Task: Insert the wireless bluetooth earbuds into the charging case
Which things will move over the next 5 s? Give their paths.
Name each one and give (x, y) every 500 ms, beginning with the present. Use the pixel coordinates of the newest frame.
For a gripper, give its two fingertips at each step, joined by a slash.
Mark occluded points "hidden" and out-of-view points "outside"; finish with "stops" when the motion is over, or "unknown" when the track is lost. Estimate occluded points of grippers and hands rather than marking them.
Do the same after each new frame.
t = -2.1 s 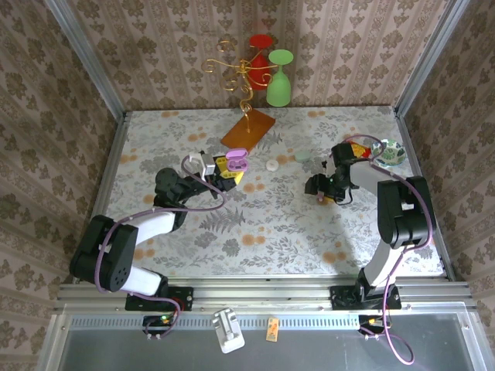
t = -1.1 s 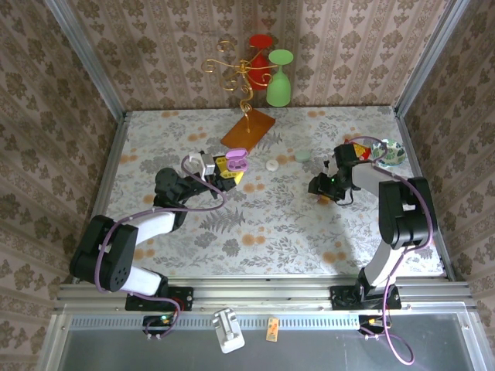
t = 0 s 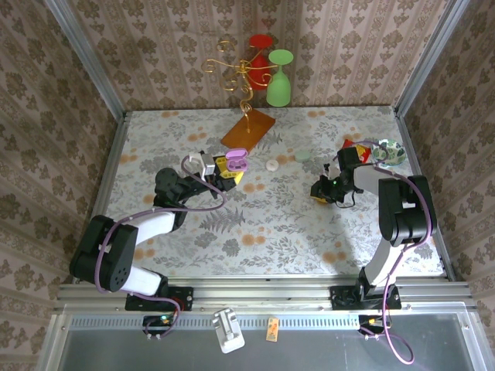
robot's left gripper: (238, 162)/(241, 171) (238, 162)/(241, 171) (238, 162)/(241, 171) (238, 163)/(242, 171) (239, 161)/(242, 170) (242, 161)/(245, 169) (245, 163)/(248, 171) stops
robot's right gripper: (311, 195)/(315, 197) (311, 194)/(314, 196) (311, 196)/(314, 197) (311, 192)/(315, 192) (309, 185)/(313, 185) (308, 184)/(312, 184) (291, 181)/(295, 181) (269, 170)/(271, 169) (254, 167)/(256, 166) (252, 167)/(254, 166) (254, 167)/(264, 162)

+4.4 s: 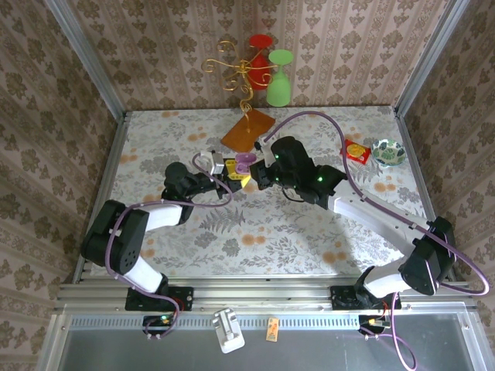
robot's right gripper: (252, 167)/(254, 166) (250, 169)/(260, 164) (294, 154)/(307, 155) (313, 163)/(328, 167) (310, 165)/(326, 168) (311, 170)/(326, 174) (311, 175)/(326, 179) (315, 173)/(324, 172) (319, 176)/(324, 175) (320, 177)/(323, 176) (298, 166)/(302, 166)

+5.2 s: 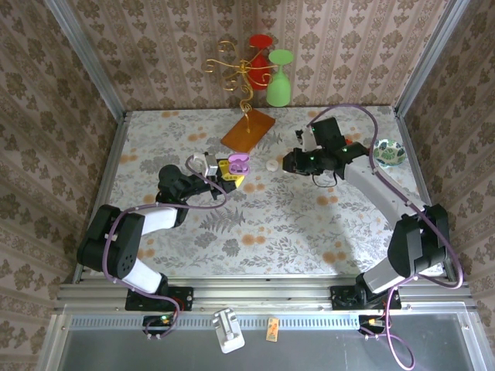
purple charging case: (239, 164) (238, 163) (237, 163) (237, 162) (237, 162) (235, 161) (235, 162) (234, 163) (233, 164) (244, 171) (259, 179)
purple earbud: hidden (255, 168) (235, 166) hidden hidden (231, 165) hidden hidden hidden hidden hidden
robot's left gripper: (240, 166)/(242, 174) (239, 165)/(242, 174) (239, 164)/(242, 172) (239, 164)/(242, 172) (238, 164)/(242, 172) (236, 163)/(240, 171) (237, 167)/(240, 176) (235, 165)/(239, 173) (234, 162)/(238, 171) (234, 162)/(238, 170) (228, 164)/(240, 187)
robot's right gripper: (283, 166)/(286, 167) (253, 162)/(256, 162) (232, 161)/(235, 160) (231, 164)/(234, 163) (229, 164)/(235, 163) (237, 159)/(248, 157) (242, 149)/(255, 147) (246, 163)/(259, 163) (236, 162)/(240, 171) (234, 161)/(234, 166) (261, 165)/(265, 169)

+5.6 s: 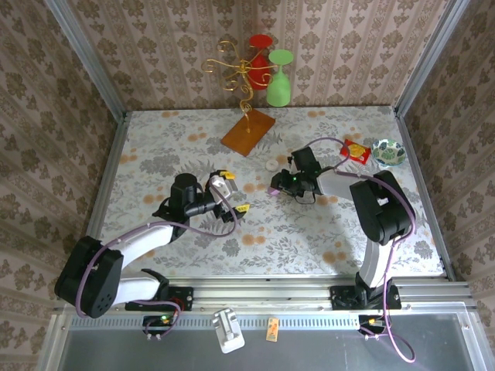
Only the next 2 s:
robot's left gripper: (235, 178)/(248, 204) (195, 160)/(218, 175) (153, 175)/(181, 178) (147, 176)/(173, 175) (150, 176)/(176, 176)
robot's right gripper: (273, 185)/(279, 188) (287, 171)/(309, 175) (336, 169)/(364, 172) (331, 175)/(357, 176) (330, 170)/(357, 170)

